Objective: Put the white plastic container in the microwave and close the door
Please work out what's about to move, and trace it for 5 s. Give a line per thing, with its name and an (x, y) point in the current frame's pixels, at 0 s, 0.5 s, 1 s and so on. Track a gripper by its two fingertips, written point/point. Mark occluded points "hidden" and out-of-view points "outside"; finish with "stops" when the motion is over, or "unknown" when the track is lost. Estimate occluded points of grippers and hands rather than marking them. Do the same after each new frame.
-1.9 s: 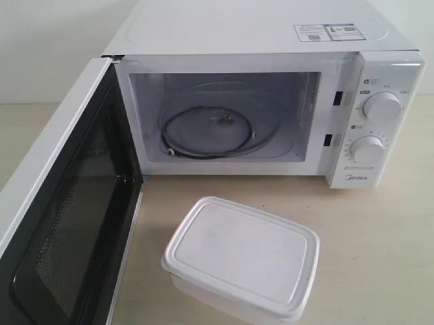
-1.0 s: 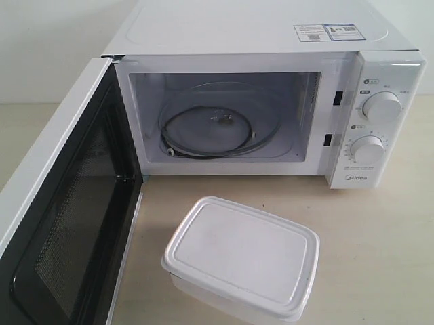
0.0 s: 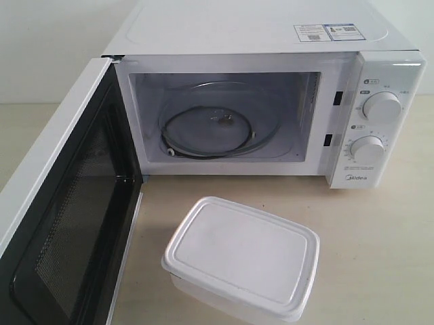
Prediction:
white plastic container: (241, 260) (241, 260) (241, 260) (241, 260) (241, 260) (241, 260) (240, 259) (238, 257) (235, 233) (229, 211) (203, 213)
robot's right gripper: outside outside outside (414, 121)/(414, 121) (350, 188)/(350, 188) (322, 218)/(323, 218) (280, 288)/(280, 288) (286, 322)/(286, 322) (273, 277)/(274, 277) (281, 213)/(281, 213) (287, 207)/(287, 206)

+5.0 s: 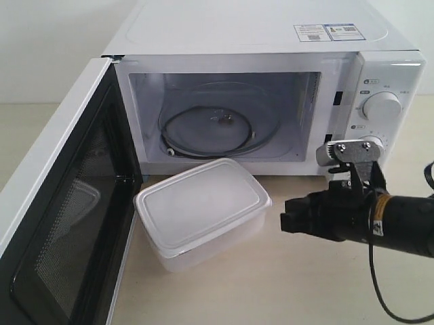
white plastic container: (203, 213) (203, 213) (203, 213) (203, 213) (203, 213) (202, 212) (196, 210) (190, 211) (187, 210) (224, 177) (233, 147)
robot's right gripper: (287, 207)/(287, 206) (298, 222)/(298, 222) (262, 230)/(262, 230) (225, 225)/(225, 225) (229, 233)/(243, 252) (211, 221)/(225, 242) (207, 227)/(213, 236) (208, 225)/(214, 232) (212, 218)/(217, 223) (246, 190)/(249, 195) (256, 160)/(257, 166)

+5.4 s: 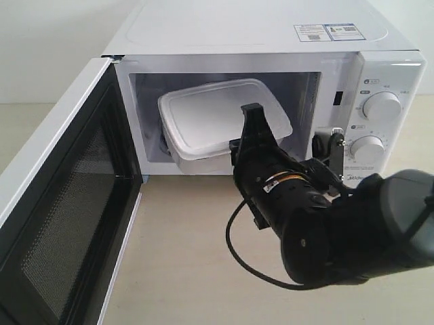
white plastic container: (223, 127) (221, 112) (223, 106) (222, 111) stops
robot's right gripper: (235, 142)/(236, 148) (230, 127)/(231, 132) (228, 107)/(229, 113) (229, 118)/(230, 123) (228, 116)/(230, 121) (226, 102)/(234, 131) (229, 113)/(232, 120) (190, 148)/(191, 148) (180, 150)/(180, 150) (187, 133)/(187, 133) (191, 140)/(191, 140)

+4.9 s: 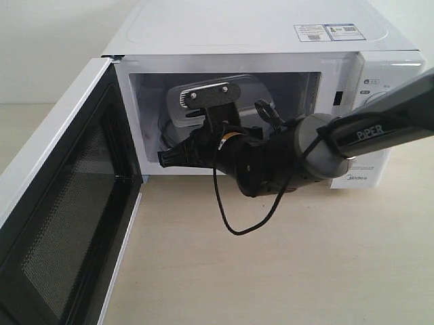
robot's right gripper: (192, 137)/(192, 137) (175, 148)/(176, 147) (200, 163)/(200, 163) (288, 162)/(289, 162) (316, 149)/(316, 149) (355, 131)/(355, 131) outside outside outside outside outside

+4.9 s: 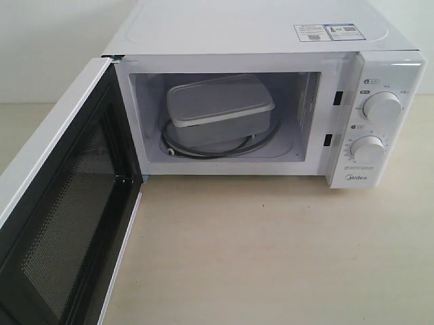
microwave door: (62, 216) (62, 216) (62, 216) (62, 216) (62, 216) (67, 216) (101, 219) (196, 185) (233, 159) (233, 151) (233, 151)
robot's left gripper: outside outside outside outside outside outside (35, 193)/(38, 193) (137, 151)/(139, 151) (139, 120)/(141, 120) (134, 105)/(136, 105) (14, 42)/(17, 42)

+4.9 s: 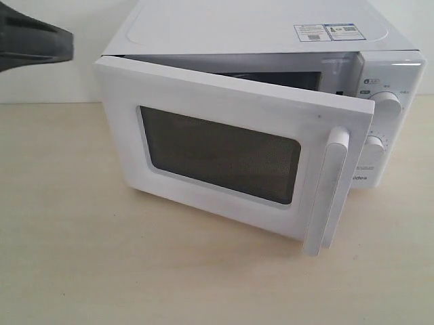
microwave door: (233, 151) (233, 151) (233, 151) (233, 146) (231, 140) (229, 135) (227, 129) (226, 126) stops
robot's left gripper: (62, 41)/(64, 41) outside outside outside outside outside outside outside stops
robot's right gripper: outside outside (293, 98)/(293, 98) (238, 105)/(239, 105) (281, 96)/(281, 96) (310, 84)/(310, 84) (315, 79)/(316, 79) (327, 70)/(327, 70) (319, 89)/(319, 89) (328, 61)/(328, 61) (329, 61)/(329, 61)

